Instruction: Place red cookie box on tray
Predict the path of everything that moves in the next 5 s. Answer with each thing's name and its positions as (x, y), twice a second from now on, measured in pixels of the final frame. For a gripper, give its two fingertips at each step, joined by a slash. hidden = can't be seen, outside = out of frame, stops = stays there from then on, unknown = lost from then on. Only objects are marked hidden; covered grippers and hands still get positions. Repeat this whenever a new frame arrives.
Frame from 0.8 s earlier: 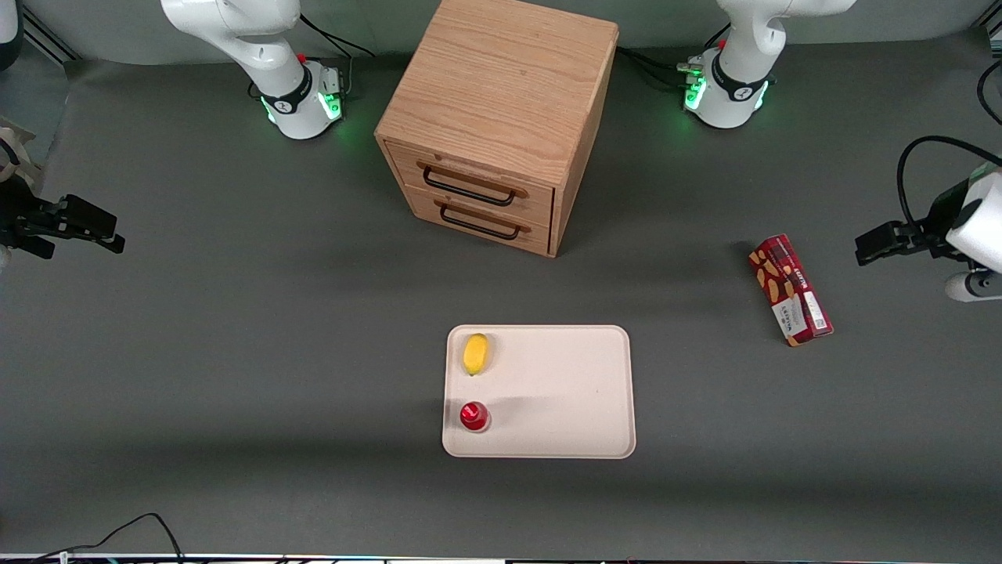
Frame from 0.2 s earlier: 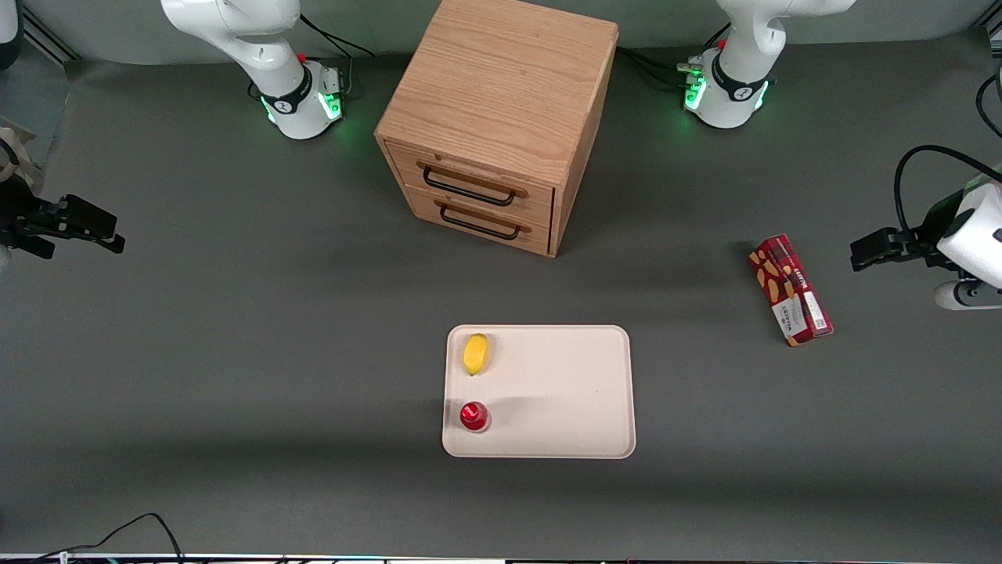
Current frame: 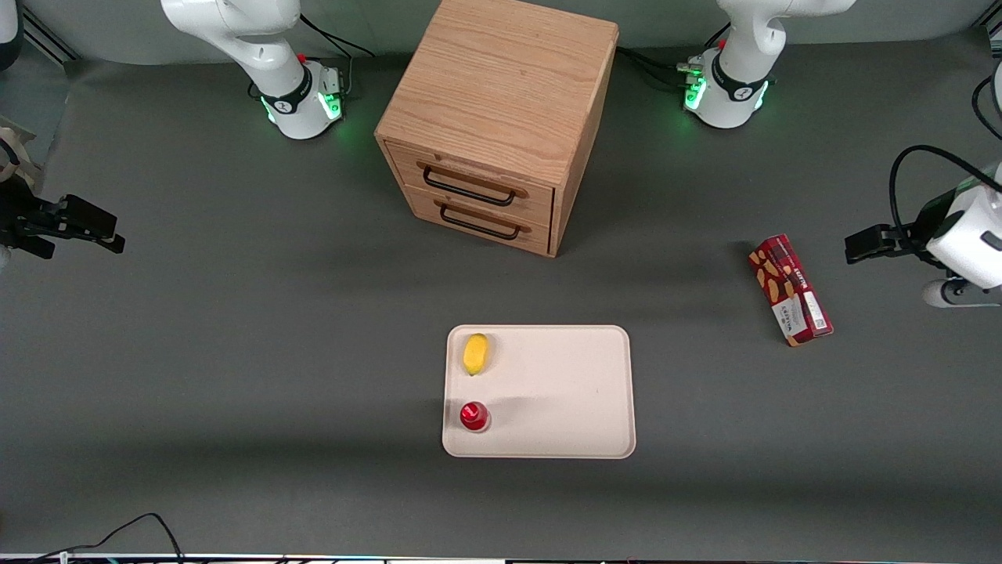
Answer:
red cookie box: (791, 290) (791, 290) (791, 290) (791, 290) (817, 275) (856, 254) (881, 232) (778, 259) (644, 321) (623, 353) (603, 384)
gripper: (850, 257)/(917, 254) (833, 281)/(891, 275) (798, 301)/(844, 294) (780, 299)/(818, 294) (792, 301)/(800, 299) (815, 300)/(822, 299) (893, 241)/(903, 239) (764, 263)/(773, 259) (631, 348)/(640, 345) (616, 390)/(623, 388) (603, 396)/(610, 394)

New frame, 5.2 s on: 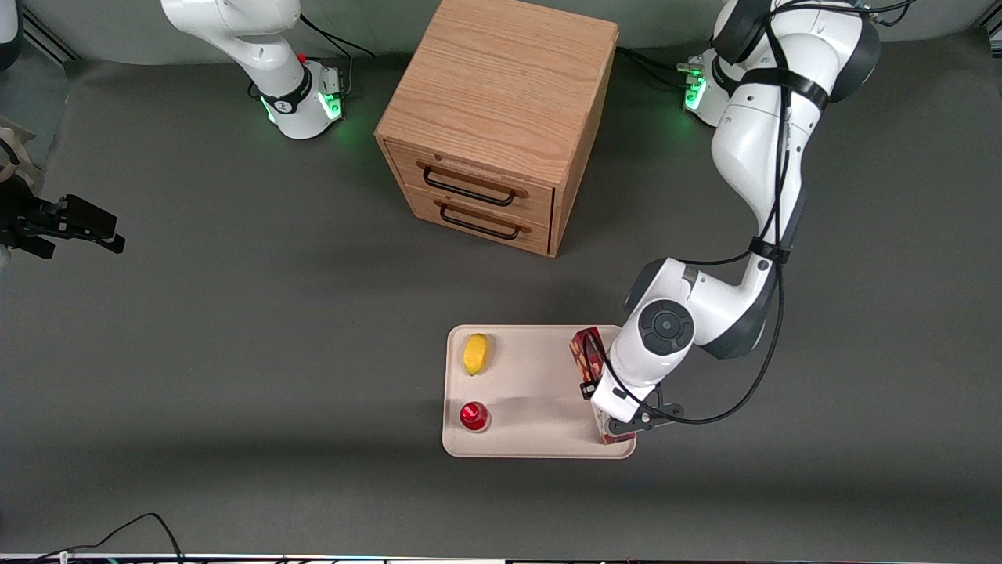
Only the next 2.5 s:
gripper: (603, 397)/(610, 395) (602, 403)/(620, 398) (592, 395)/(637, 382) (626, 327)/(680, 313) (747, 274)/(811, 263) (821, 247)/(883, 243)

